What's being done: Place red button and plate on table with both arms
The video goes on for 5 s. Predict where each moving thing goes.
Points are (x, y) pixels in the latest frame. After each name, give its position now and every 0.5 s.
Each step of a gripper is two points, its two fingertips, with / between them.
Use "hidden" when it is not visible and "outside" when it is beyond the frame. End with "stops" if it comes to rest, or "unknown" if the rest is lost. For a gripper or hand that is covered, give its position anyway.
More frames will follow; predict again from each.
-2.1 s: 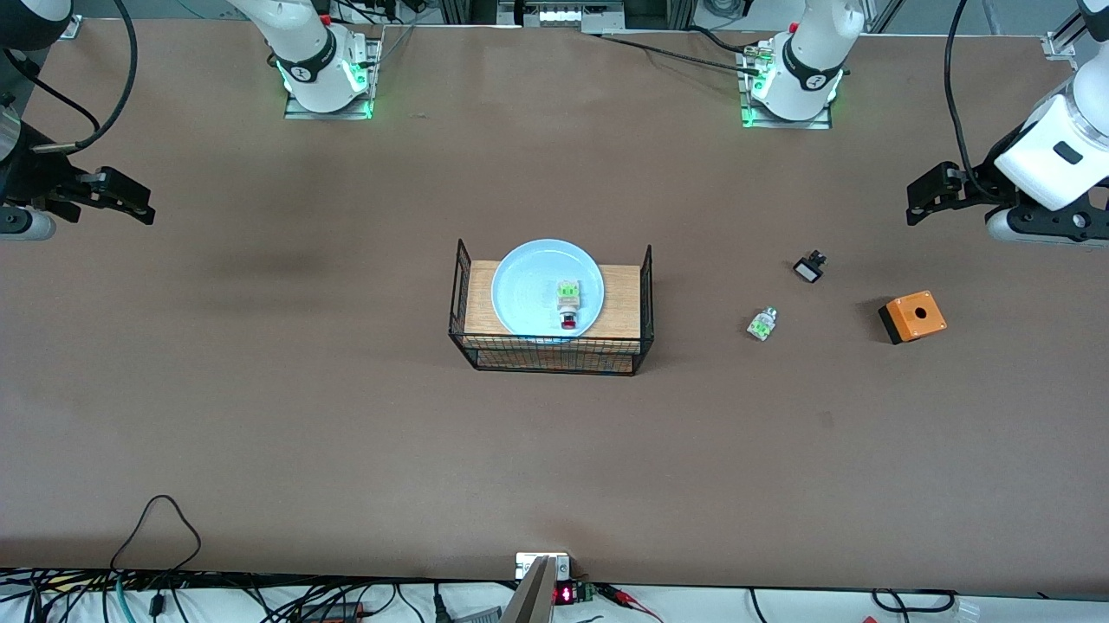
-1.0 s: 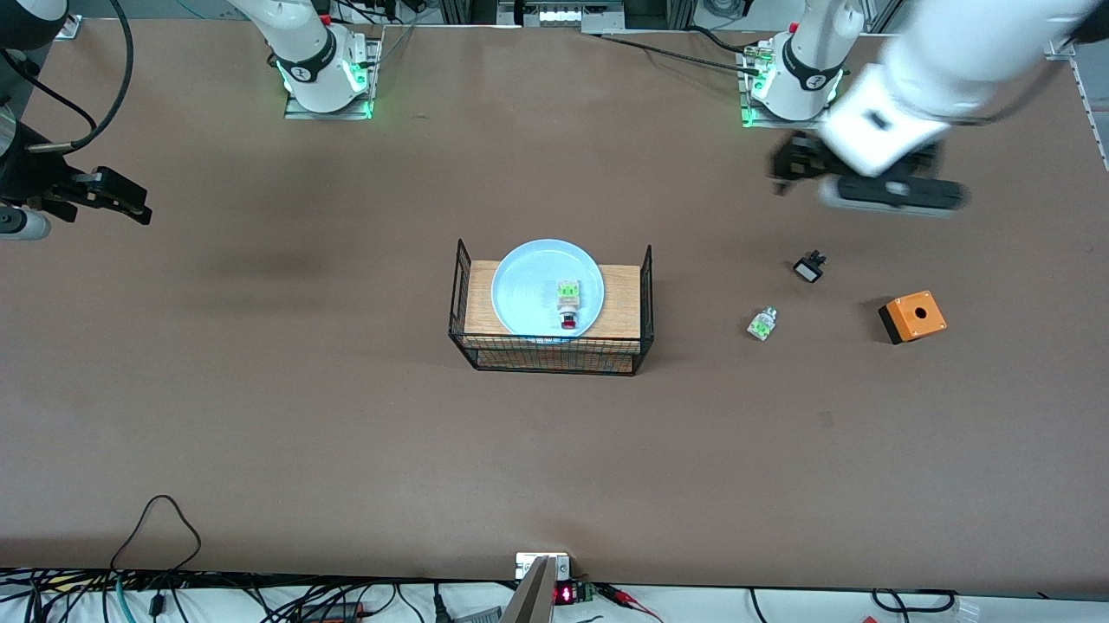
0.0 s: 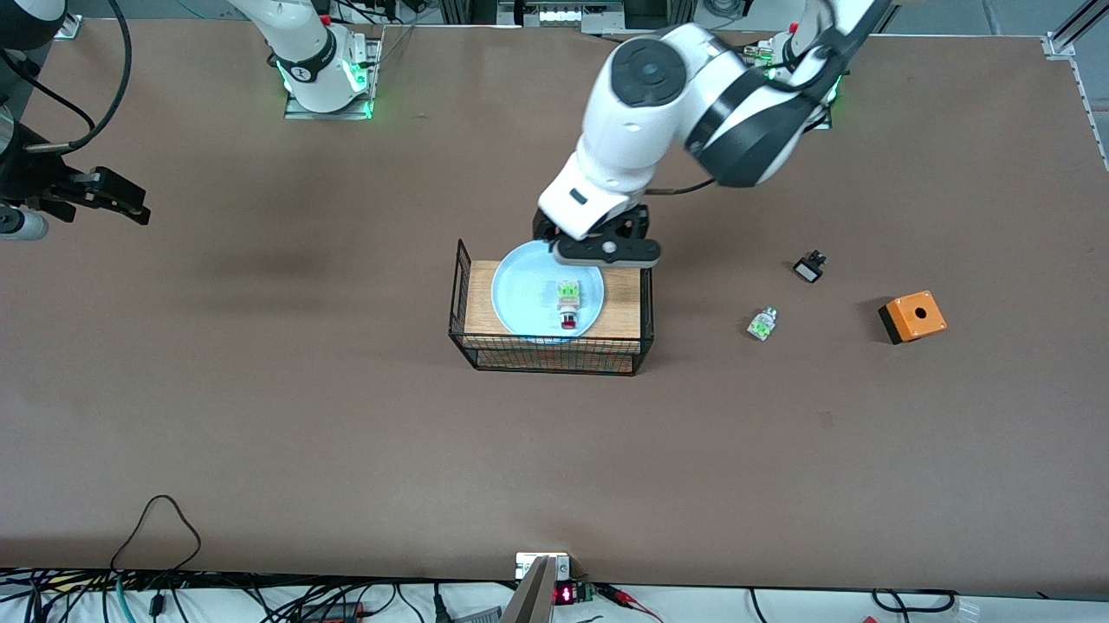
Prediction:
red push button: (568, 303) (568, 303) (563, 308) (566, 306) (604, 292) (698, 268) hidden (833, 351) (819, 356) stops
robot's left gripper: (550, 247)/(608, 249) (540, 287)/(593, 284) (539, 299)/(573, 298) (545, 300)/(567, 299) (576, 277)/(601, 271) (707, 258)/(735, 250) (836, 296)/(863, 300) (825, 342)/(846, 348) (812, 345)/(831, 353) (810, 342)/(852, 358) (829, 309)/(885, 332)
robot's right gripper: (73, 215)/(142, 218) (74, 217)/(143, 219) (74, 217)/(143, 220) (74, 217)/(143, 220) (74, 217)/(143, 220) (78, 220)/(147, 222) (150, 218)/(208, 226) (341, 203)/(398, 221) (435, 231)/(484, 258) (479, 239)/(520, 272) (494, 247)/(531, 280)

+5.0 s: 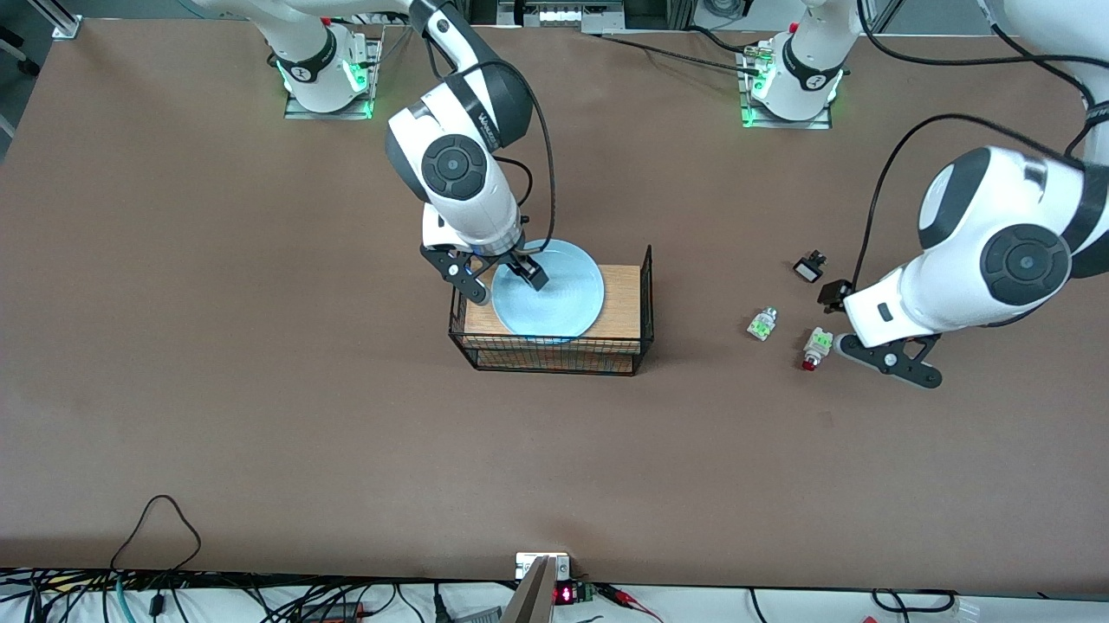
light blue plate: (548, 291) (548, 291) (548, 291) (555, 292) (563, 293) (571, 294) (575, 293) (582, 282) (566, 256) (440, 278) (325, 290)
robot's left gripper: (828, 309)/(884, 332) (835, 302)/(893, 325) (858, 272)/(929, 289) (896, 261)/(969, 268) (888, 253)/(960, 256) (909, 246)/(981, 247) (919, 238)/(991, 238) (923, 233)/(991, 233) (923, 225)/(992, 224) (933, 222)/(1004, 222) (927, 215)/(998, 217)
robot's right gripper: (494, 246)/(531, 280) (501, 250)/(535, 282) (501, 251)/(535, 282) (505, 257)/(532, 281) (515, 266)/(529, 279) (528, 267)/(530, 269) (536, 263)/(537, 264) (543, 250)/(544, 251) (532, 216)/(533, 217) (430, 232)/(431, 233) (265, 262)/(267, 262)

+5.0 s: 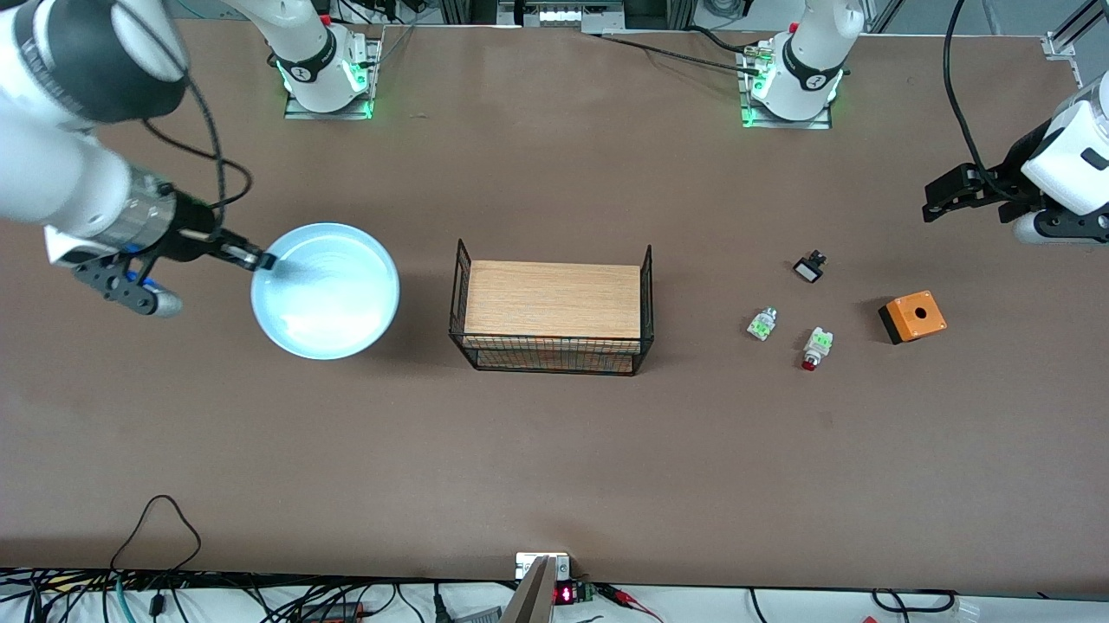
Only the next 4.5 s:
light blue plate: (326, 291) (278, 282) (287, 287) (292, 288) stops
robot's right gripper: (266, 261)/(268, 262) (209, 272)/(211, 272) (235, 283)/(236, 283) (238, 284)/(246, 284) (201, 285)/(242, 288) (196, 282)/(249, 287) (105, 246)/(172, 255) (64, 243)/(132, 250) (66, 231)/(135, 238) (64, 229)/(134, 235)

